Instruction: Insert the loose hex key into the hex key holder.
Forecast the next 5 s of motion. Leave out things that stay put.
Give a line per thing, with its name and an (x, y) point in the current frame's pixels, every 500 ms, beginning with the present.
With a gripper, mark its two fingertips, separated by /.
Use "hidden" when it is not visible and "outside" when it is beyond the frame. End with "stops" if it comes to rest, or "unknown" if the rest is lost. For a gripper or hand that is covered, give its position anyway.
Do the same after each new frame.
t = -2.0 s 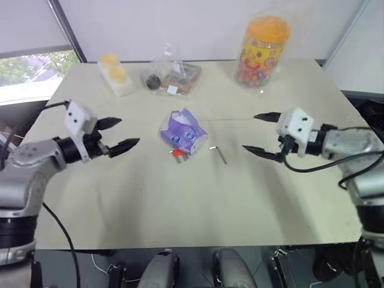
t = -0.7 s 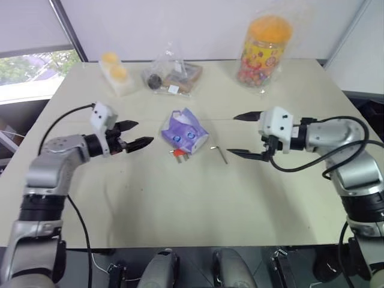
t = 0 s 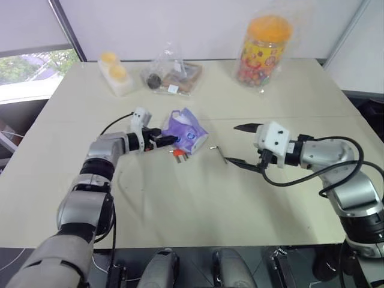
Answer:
purple tissue pack: (184, 131) (191, 131) (137, 111) (33, 149) (34, 160) (30, 165) (24, 170) (20, 172) (20, 172) (17, 175) (17, 175)
orange hex key holder: (179, 152) (179, 152) (179, 152) (184, 151) (184, 151) (181, 152) (177, 152) (175, 152) (175, 152) (170, 154) (169, 155)
left gripper: (164, 131)/(179, 138) (169, 134)/(173, 134) (118, 113)/(120, 112) (5, 148)/(8, 150) (3, 158)/(25, 155) (68, 129)/(96, 128) (115, 135)/(136, 143) (128, 151)/(144, 165) (127, 150)/(143, 164) stops
right gripper: (233, 128)/(224, 158) (235, 126)/(224, 155) (230, 127)/(220, 157) (214, 129)/(208, 159) (214, 129)/(209, 159) (214, 127)/(207, 155) (203, 124)/(198, 150) (186, 129)/(184, 154) (184, 131)/(181, 157) (175, 137)/(172, 162) (175, 139)/(171, 163)

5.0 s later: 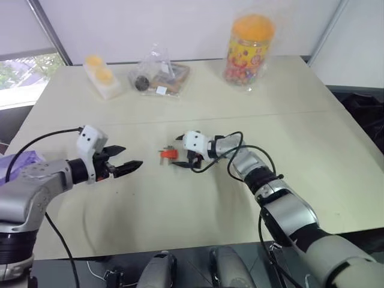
orange hex key holder: (169, 155) (169, 155) (166, 157) (182, 127) (176, 112) (170, 109) (168, 113) stops
left gripper: (126, 148)/(143, 161) (127, 146)/(145, 160) (128, 145)/(146, 158) (133, 132)/(151, 145) (148, 116)/(163, 130) (163, 103)/(175, 119) (166, 102)/(178, 119) (173, 111)/(178, 115) (173, 111)/(178, 115) (172, 110)/(176, 114) (170, 112)/(175, 115)
right gripper: (175, 139)/(171, 163) (175, 143)/(171, 165) (170, 152)/(169, 161) (187, 122)/(186, 131) (182, 107)/(183, 117) (176, 103)/(178, 112) (174, 107)/(177, 116) (178, 106)/(180, 118) (178, 106)/(181, 119) (196, 102)/(194, 130) (217, 113)/(197, 142)

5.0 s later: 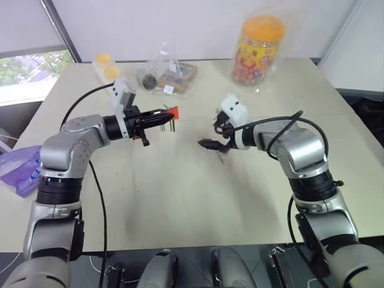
silver hex key: (217, 152) (215, 152) (215, 152) (213, 142) (206, 88) (176, 74) (173, 92) (173, 92) (174, 93) (174, 95) (176, 98)
right gripper: (217, 113)/(197, 142) (214, 133)/(204, 151) (212, 141)/(207, 152) (211, 135)/(207, 140) (207, 77)/(203, 79) (178, 59)/(174, 62) (174, 77)/(170, 81) (174, 77)/(170, 81) (175, 78)/(171, 82) (175, 80)/(171, 86) (176, 84)/(170, 93)

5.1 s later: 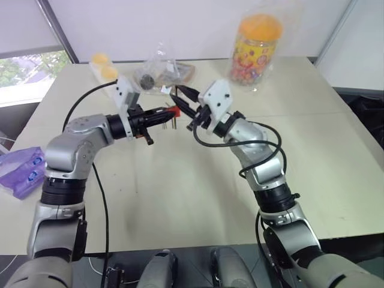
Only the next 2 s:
purple tissue pack: (22, 172) (26, 169) stops
orange hex key holder: (171, 113) (175, 113) (205, 134) (215, 157) (207, 164)
silver hex key: (176, 98) (181, 115) (211, 137) (221, 159) (213, 165)
left gripper: (172, 110)/(176, 113) (175, 110)/(180, 113) (206, 131)/(210, 134) (217, 151)/(222, 154) (209, 154)/(218, 157)
right gripper: (176, 85)/(170, 94) (222, 112)/(202, 133) (253, 126)/(235, 149) (258, 124)/(239, 147) (259, 124)/(239, 147)

